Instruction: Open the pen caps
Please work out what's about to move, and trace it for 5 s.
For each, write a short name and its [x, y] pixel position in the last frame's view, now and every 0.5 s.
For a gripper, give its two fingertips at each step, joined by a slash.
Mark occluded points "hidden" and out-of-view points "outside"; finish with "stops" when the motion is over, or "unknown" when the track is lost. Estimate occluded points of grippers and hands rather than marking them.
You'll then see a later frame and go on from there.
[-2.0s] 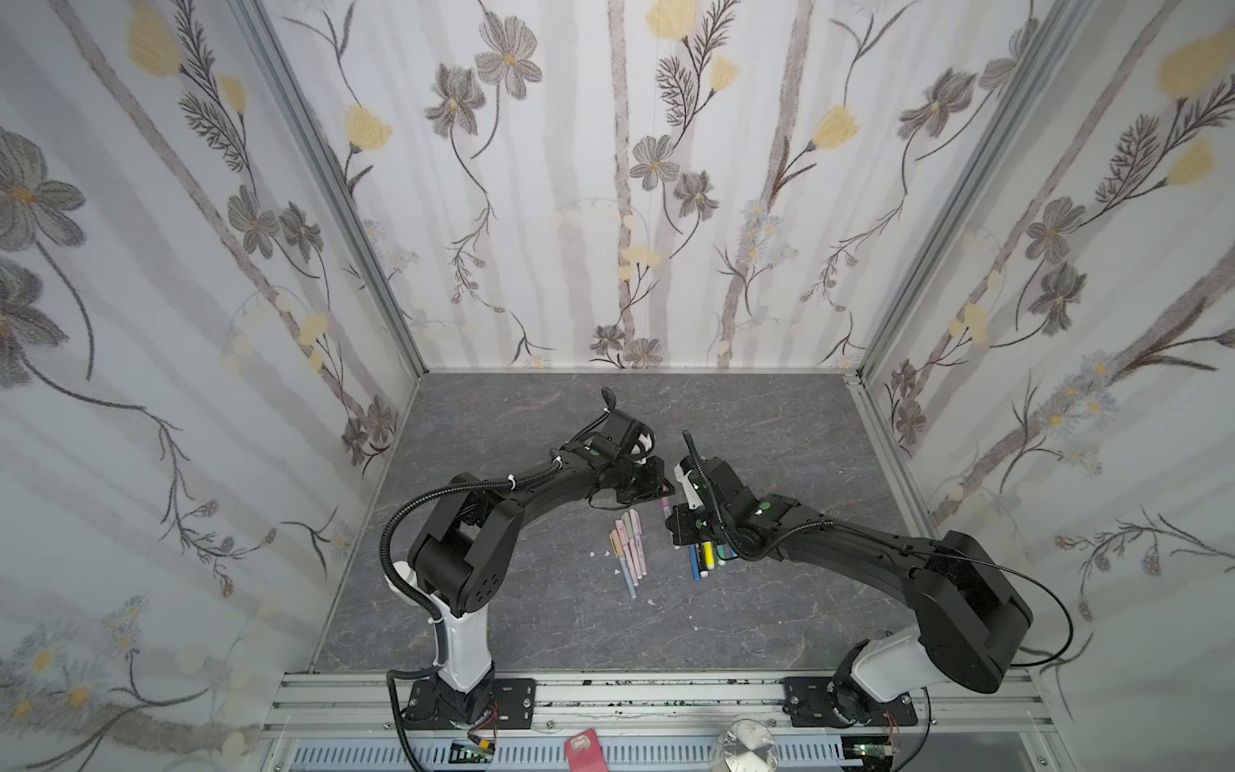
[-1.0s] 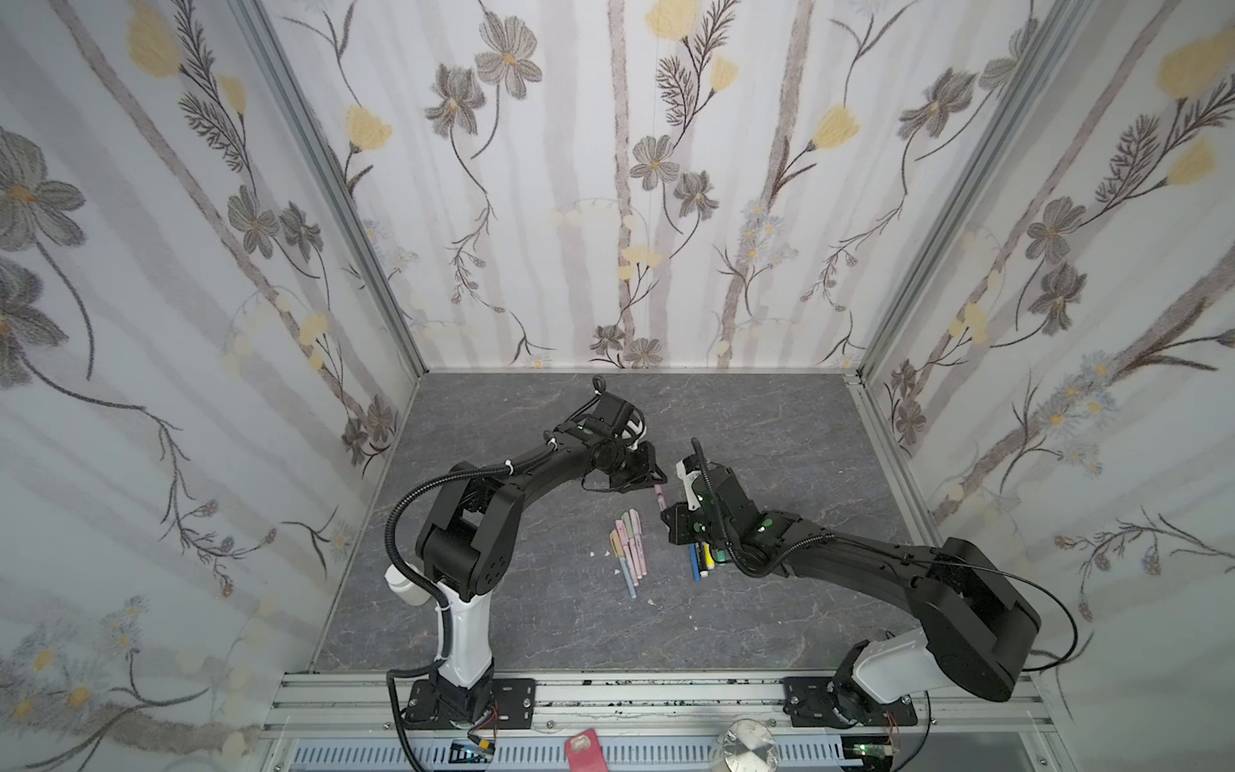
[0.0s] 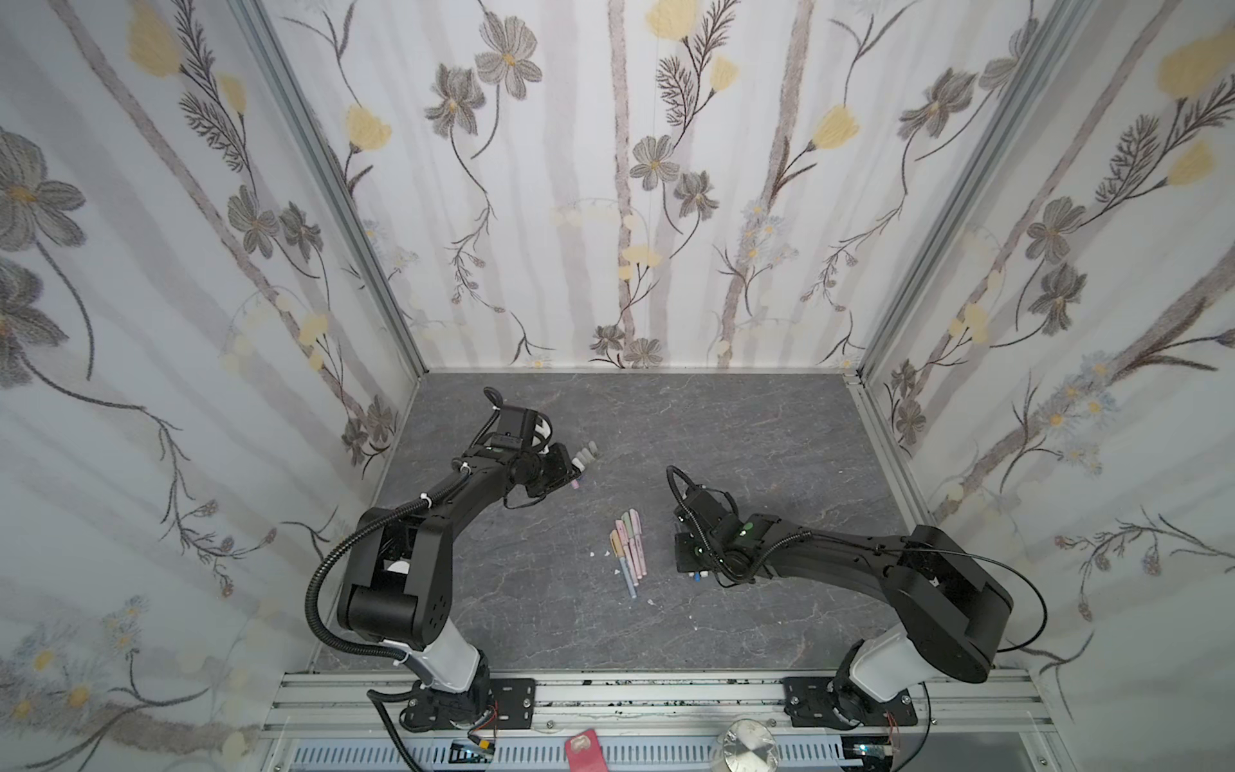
left gripper: [577, 473]/[569, 479] [562, 489]/[554, 495] [566, 485]/[558, 491] [572, 481]/[563, 489] [573, 479]/[562, 490] [571, 474]/[560, 488] [562, 460]/[551, 473] [556, 439]/[545, 452] [550, 442]/[538, 455] [557, 447]/[546, 460] [585, 455]/[574, 467]
right gripper: [677, 558]/[685, 556] [675, 561]/[684, 559] [673, 556]/[685, 554] [672, 548]/[685, 546] [673, 548]/[686, 546] [669, 547]/[683, 545] [649, 542]/[662, 540] [635, 543]/[648, 540] [634, 547]/[643, 545] [638, 543]/[646, 541] [650, 527]/[658, 524]

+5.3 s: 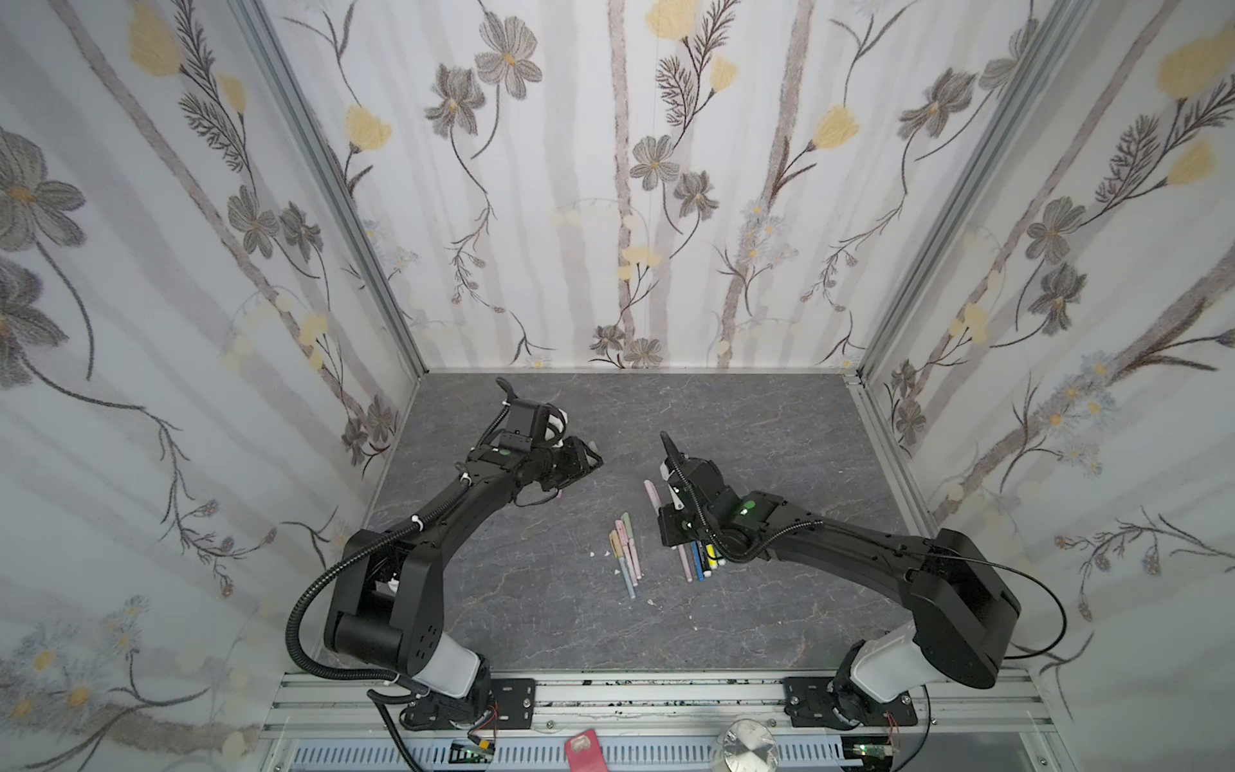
pale pink pen body: [662, 515] [667, 518] [670, 519] [669, 519] [668, 518] [667, 520] [664, 536] [663, 549] [669, 555] [675, 561] [678, 564]
pale pink pen cap: [650, 490] [656, 491] [660, 492] [659, 492] [657, 491] [653, 487] [638, 468] [619, 457] [589, 474] [558, 491] [550, 496]
left gripper: [602, 459]/[590, 471] [639, 470]/[628, 482] [663, 479]/[652, 491] [665, 483]/[654, 493] [663, 484]/[654, 492] [659, 480]/[651, 486] [643, 460]/[636, 466] [625, 448]/[617, 453] [594, 466]/[587, 472] [564, 485]/[556, 491] [555, 489]/[547, 495]
right gripper: [658, 517]/[666, 513] [662, 516]/[669, 512] [664, 515]/[671, 511] [663, 516]/[671, 512] [661, 517]/[669, 513] [660, 521]/[667, 517] [658, 538]/[665, 534] [657, 553]/[665, 549] [660, 556]/[668, 553] stops

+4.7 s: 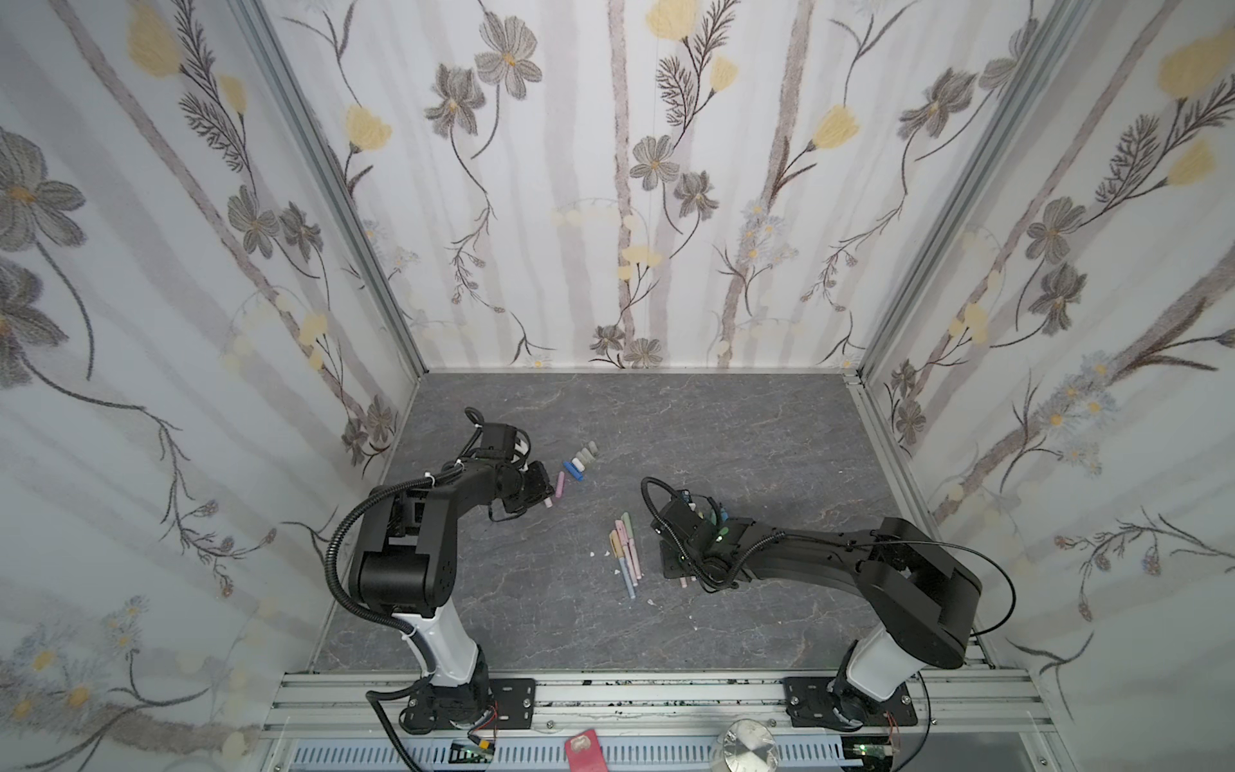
pastel pen body: [635, 552] [635, 552] [635, 552] [635, 552] [635, 552] [635, 552] [635, 552] [635, 552] hidden hidden [650, 525]
pale green pen cap: [627, 521] [627, 521] [627, 521] [627, 521] [627, 521] [627, 521] [627, 521] hidden hidden hidden [636, 498]
left gripper: [552, 492]/[544, 498] [557, 487]/[549, 493] [558, 483]/[549, 491] [559, 479]/[549, 490] [559, 476]/[548, 489] [555, 462]/[544, 476] [552, 459]/[540, 471] [552, 463]/[540, 475] [552, 463]/[540, 475] [563, 466]/[552, 479] [600, 475]/[589, 488]
right gripper: [664, 562]/[673, 560] [662, 555]/[675, 553] [662, 553]/[675, 551] [662, 553]/[675, 551] [662, 552]/[675, 550] [645, 553]/[658, 550] [627, 554]/[641, 550] [623, 553]/[635, 550] [627, 552]/[636, 550] [634, 544]/[642, 542] [645, 526]/[653, 522]

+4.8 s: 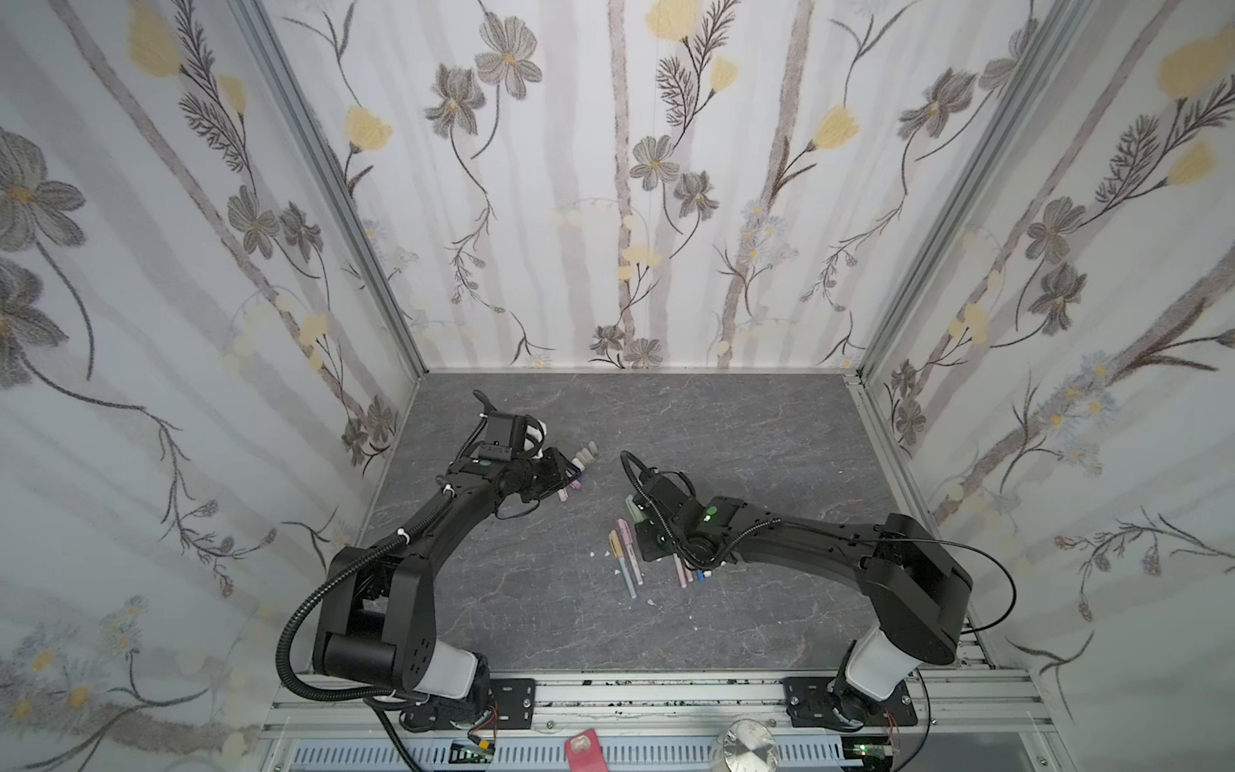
pastel pen body: [645, 533] [658, 513] [658, 514] [658, 515] [656, 513] [658, 513] [661, 537] [662, 549] hidden [671, 567] [677, 565]
pale green pen cap: [631, 506] [645, 486] [646, 489] [646, 490] [645, 488] [648, 487] [636, 468] [588, 468] [552, 493] [549, 506] [552, 508]
left gripper: [581, 471]/[569, 484] [629, 481]/[617, 492] [642, 481]/[630, 492] [653, 480]/[641, 492] [654, 479]/[642, 490] [654, 480]/[646, 487] [642, 460]/[634, 466] [592, 459]/[585, 464] [556, 483]/[548, 489] [554, 498]/[547, 504] [556, 500]/[548, 506]
right gripper: [639, 533]/[646, 529] [654, 515]/[662, 511] [653, 515]/[661, 511] [652, 515]/[660, 511] [651, 513]/[658, 510] [652, 513]/[660, 510] [655, 538]/[663, 534] [658, 550]/[665, 547] [652, 556]/[660, 554] stops

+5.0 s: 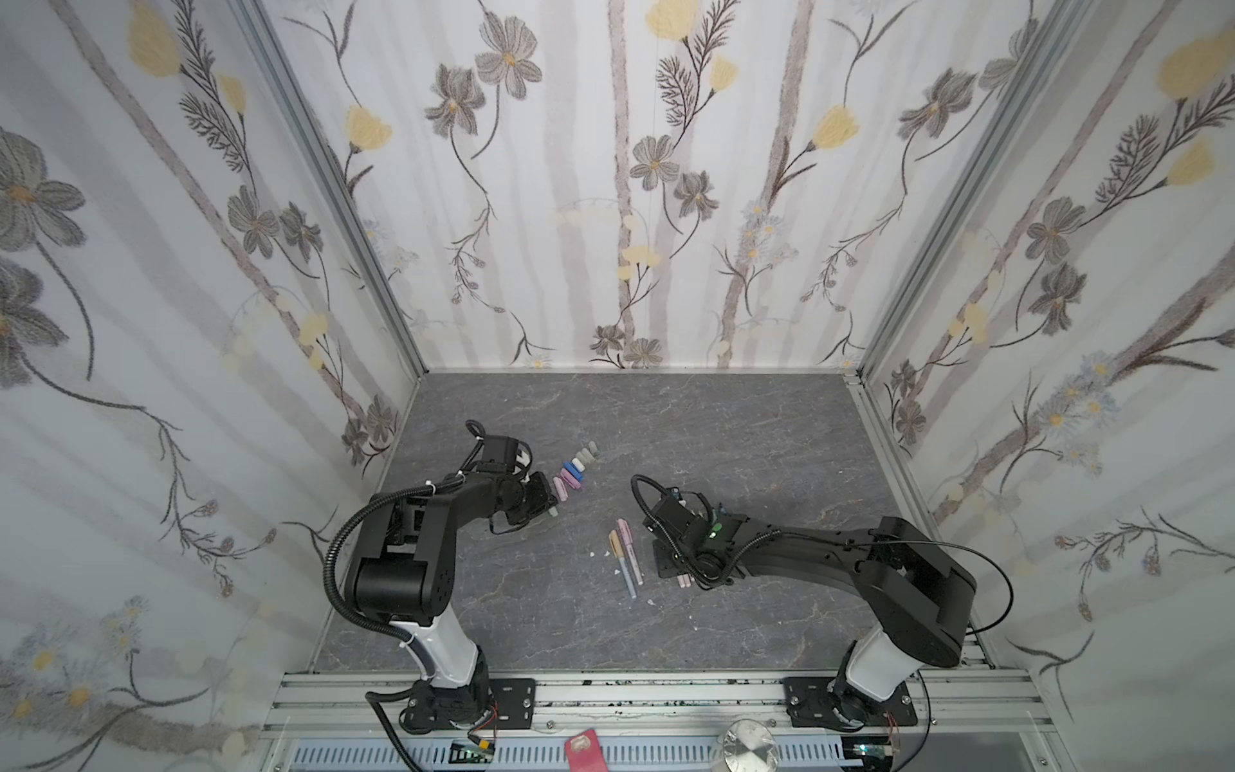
light pink pen body: [631, 558] [631, 558] [631, 558] [631, 558] [631, 558] hidden hidden [659, 518] stops
light pink pen cap: [623, 529] [623, 529] [623, 529] hidden hidden hidden hidden [647, 494] stops
left gripper: [556, 500]/[548, 506] [562, 490]/[552, 500] [558, 477]/[546, 488] [556, 472]/[544, 483] [556, 473]/[544, 485] [559, 471]/[548, 483] [594, 476]/[583, 487] [640, 487]/[628, 498] [654, 490]/[640, 502] stops
right gripper: [654, 560]/[668, 558] [654, 556]/[668, 554] [635, 556]/[648, 552] [622, 554]/[636, 550] [618, 556]/[629, 553] [624, 554]/[633, 550] [643, 536]/[650, 532] [654, 520]/[662, 516] stops

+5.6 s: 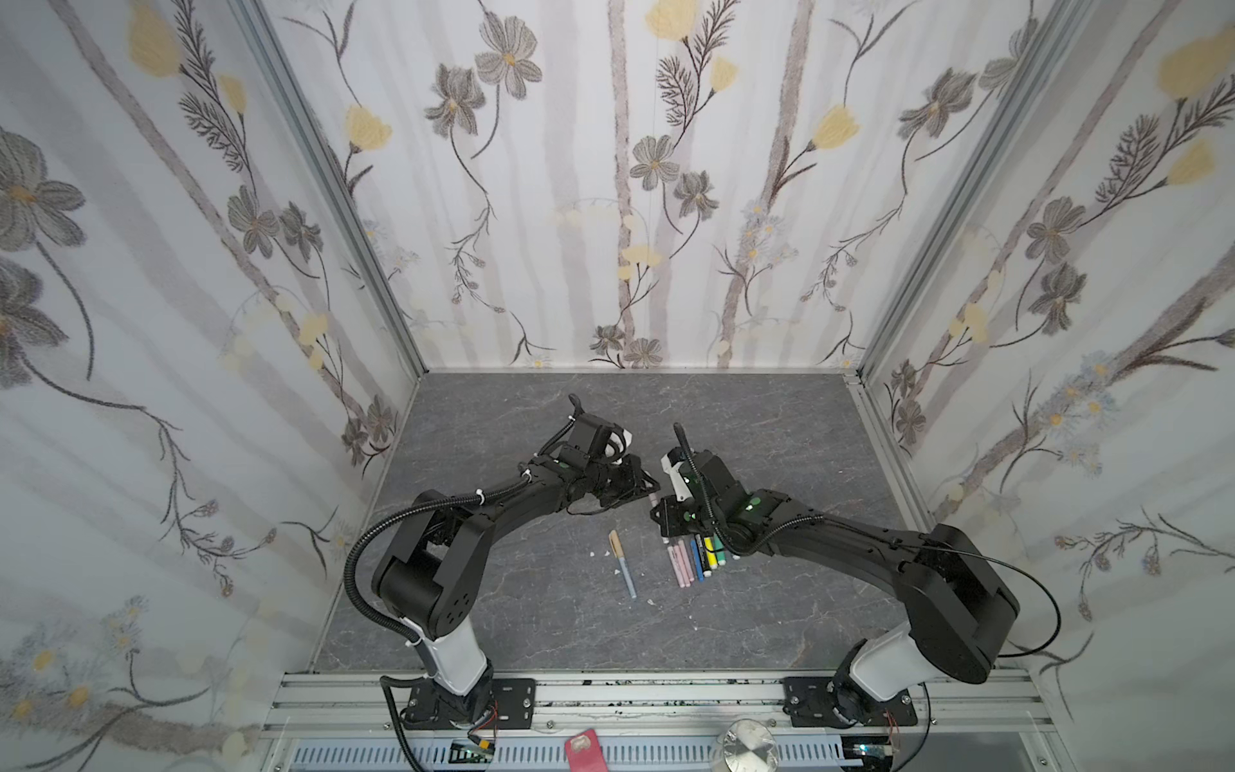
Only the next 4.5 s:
light pink pen body: [660, 515] [664, 513] [670, 548] hidden hidden hidden [670, 567] [670, 567] hidden hidden
light pink pen cap: [650, 490] [654, 486] [610, 455] [548, 486] [542, 499] [543, 506] [546, 509] stops
left gripper: [656, 484]/[648, 490] [660, 482]/[652, 488] [616, 450]/[608, 455] [554, 481]/[546, 486] [548, 494]/[540, 499] [549, 500]/[541, 506] [551, 503]/[544, 509] [557, 501]/[549, 508] [556, 495]/[545, 506] [553, 489]/[542, 502]
right gripper: [654, 515]/[662, 511] [658, 515]/[666, 511] [666, 552]/[673, 548] [650, 564]/[658, 560] [650, 568]/[659, 564] [651, 567]/[663, 563] [654, 556]/[667, 552] [653, 555]/[666, 552] [636, 560]/[650, 556] [615, 565]/[628, 561]

